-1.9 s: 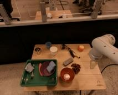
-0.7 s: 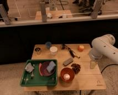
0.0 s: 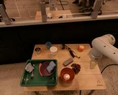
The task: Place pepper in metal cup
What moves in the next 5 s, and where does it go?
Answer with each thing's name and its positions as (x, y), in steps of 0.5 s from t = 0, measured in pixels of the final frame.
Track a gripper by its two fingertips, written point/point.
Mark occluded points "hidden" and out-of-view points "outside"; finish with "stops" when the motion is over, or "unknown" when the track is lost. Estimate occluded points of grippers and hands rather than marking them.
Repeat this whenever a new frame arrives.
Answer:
robot's right gripper: (91, 68)/(88, 55) (91, 68)/(88, 55) (89, 69)/(83, 56) (84, 72)/(73, 60) (84, 72)/(73, 60) (75, 63)/(63, 54) (62, 57)/(49, 51) (61, 57)/(48, 51) (58, 62)/(46, 55) (56, 64)/(43, 58) (53, 61)/(40, 57)

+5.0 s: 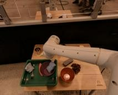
blue sponge: (51, 67) (51, 67) (51, 67) (51, 67) (51, 67) (51, 67) (51, 67) (51, 67) (51, 67) (51, 69) (51, 69)
robot's right gripper: (53, 61)/(40, 57) (48, 58)/(35, 55) (48, 58)/(35, 55) (48, 58)/(35, 55) (47, 59)/(35, 55) (47, 59)/(35, 55) (45, 59)/(36, 57) (44, 60)/(36, 59) (45, 62)/(35, 61) (45, 62)/(35, 62) (45, 63)/(35, 63)

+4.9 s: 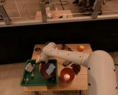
red chili pepper: (40, 69) (40, 69) (40, 69) (40, 69) (40, 69) (41, 69) (41, 68) (41, 62) (45, 57) (46, 54) (46, 54)
robot's right gripper: (45, 63)/(35, 63) (45, 64)/(35, 64) (45, 65)/(35, 65) (46, 65)/(36, 66) (45, 66)/(36, 66) (43, 66)/(38, 67) (44, 64)/(38, 64) (46, 58)/(40, 56) (50, 56)/(46, 52) (51, 53)/(48, 49) (50, 51)/(50, 51)

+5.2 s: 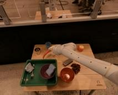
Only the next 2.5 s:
red chili pepper: (46, 53) (44, 49) (43, 45) (41, 42) (40, 44) (39, 45)
robot's right gripper: (50, 50)/(49, 49) (46, 43)/(45, 43) (45, 40)/(45, 39) (44, 40)/(44, 39) (43, 40)/(43, 40) (42, 41)/(42, 41)

